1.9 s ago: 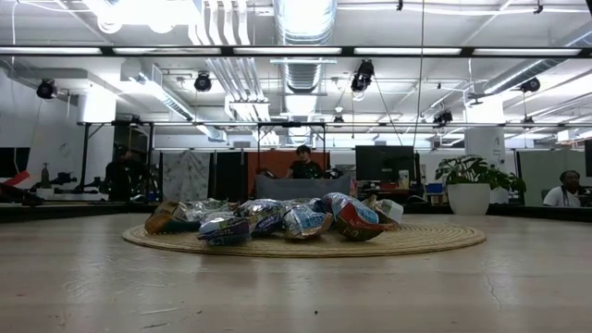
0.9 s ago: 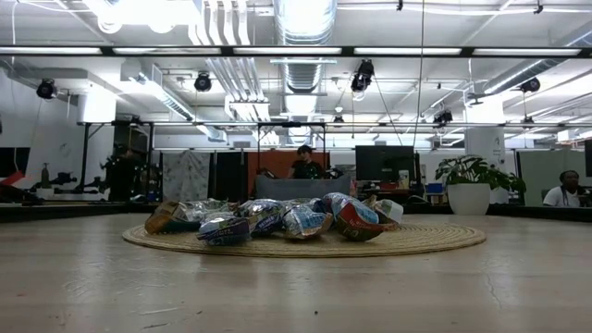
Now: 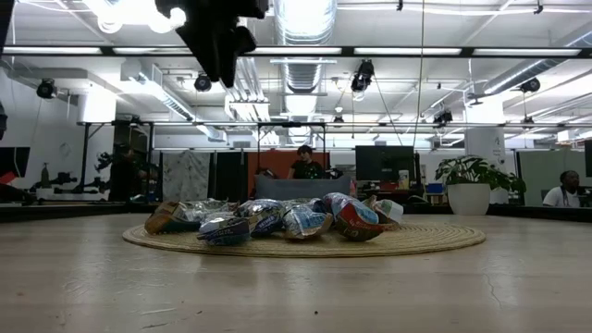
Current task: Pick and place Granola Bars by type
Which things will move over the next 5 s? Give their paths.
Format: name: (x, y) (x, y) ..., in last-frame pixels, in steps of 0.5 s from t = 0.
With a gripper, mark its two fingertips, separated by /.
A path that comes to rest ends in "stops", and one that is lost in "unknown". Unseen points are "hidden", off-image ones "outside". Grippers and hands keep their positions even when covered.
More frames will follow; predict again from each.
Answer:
dark teal granola bar: (292, 210) (292, 210) (292, 210) (292, 210) (292, 210) (292, 210) (292, 210) (290, 204) (273, 136) (258, 62) hidden
robot's left gripper: (227, 87)/(215, 82) (243, 93)/(232, 89) (273, 106)/(266, 102) (283, 156)/(276, 154) (301, 180)/(296, 181) (300, 197)/(296, 199) (294, 214)/(291, 215) (287, 212)/(287, 212) (264, 151)/(263, 151) (222, 11)/(220, 8) outside

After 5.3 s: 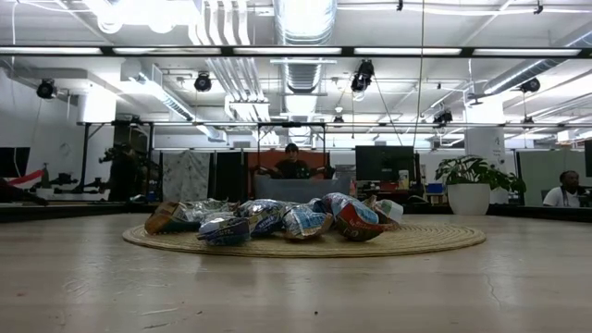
robot's right gripper: outside outside outside outside outside outside outside outside outside/(336, 17) (310, 57)/(325, 76) (336, 115)/(357, 124)

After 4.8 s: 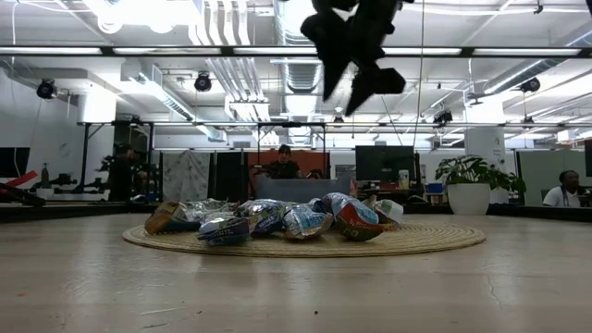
blue and red granola bar: hidden hidden hidden hidden hidden hidden hidden (330, 171) (279, 92) (210, 6) hidden
robot's right gripper: (328, 102)/(347, 115) (336, 127)/(358, 135) (339, 168)/(363, 171) (331, 175)/(357, 178) (335, 209)/(360, 207) (338, 218)/(359, 216) (344, 217)/(351, 216) (335, 177)/(340, 177) (276, 90)/(280, 94) outside/(206, 0) outside

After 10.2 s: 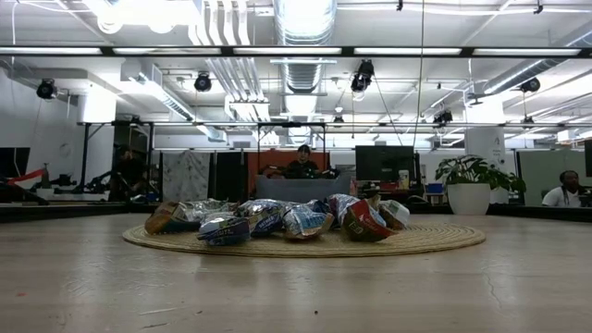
robot's left gripper: outside outside outside outside outside outside outside outside outside outside (226, 41)/(224, 32)

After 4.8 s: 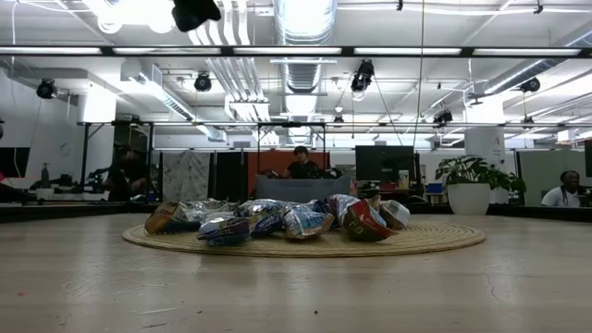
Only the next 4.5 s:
robot's left gripper: (218, 20)/(218, 17) (215, 71)/(209, 57) (227, 108)/(213, 100) (227, 143)/(218, 137) (219, 148)/(241, 146) (221, 188)/(249, 185) (195, 181)/(225, 182) (196, 188)/(226, 187) (199, 206)/(229, 203) (192, 215)/(218, 213)

